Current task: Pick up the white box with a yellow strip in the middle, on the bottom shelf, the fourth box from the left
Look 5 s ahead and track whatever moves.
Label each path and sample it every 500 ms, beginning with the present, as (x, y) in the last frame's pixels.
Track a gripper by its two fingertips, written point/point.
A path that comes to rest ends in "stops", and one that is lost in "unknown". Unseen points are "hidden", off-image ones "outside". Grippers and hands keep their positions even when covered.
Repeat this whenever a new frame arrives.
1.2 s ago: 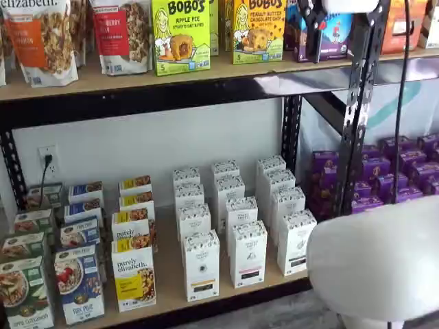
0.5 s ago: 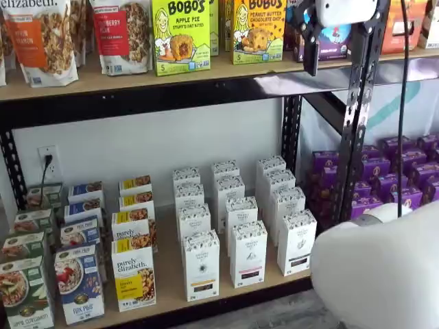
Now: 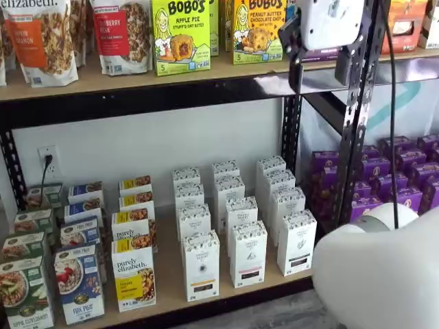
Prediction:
gripper: (296, 86)/(338, 79) (272, 114)/(311, 107) (249, 144)/(286, 137) (226, 166)/(261, 160) (210, 191)/(244, 185) (198, 213)/(230, 208) (200, 228)/(231, 223) (200, 237)/(230, 230) (204, 240)/(233, 233) (208, 248)/(236, 242) (207, 256)/(234, 251)

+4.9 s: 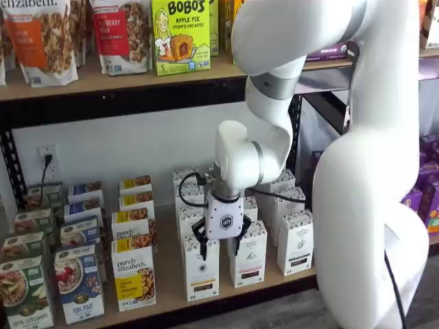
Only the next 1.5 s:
gripper: (206, 255)/(234, 250) (207, 258)/(234, 252) (204, 253)/(230, 248) (203, 247)/(228, 243)

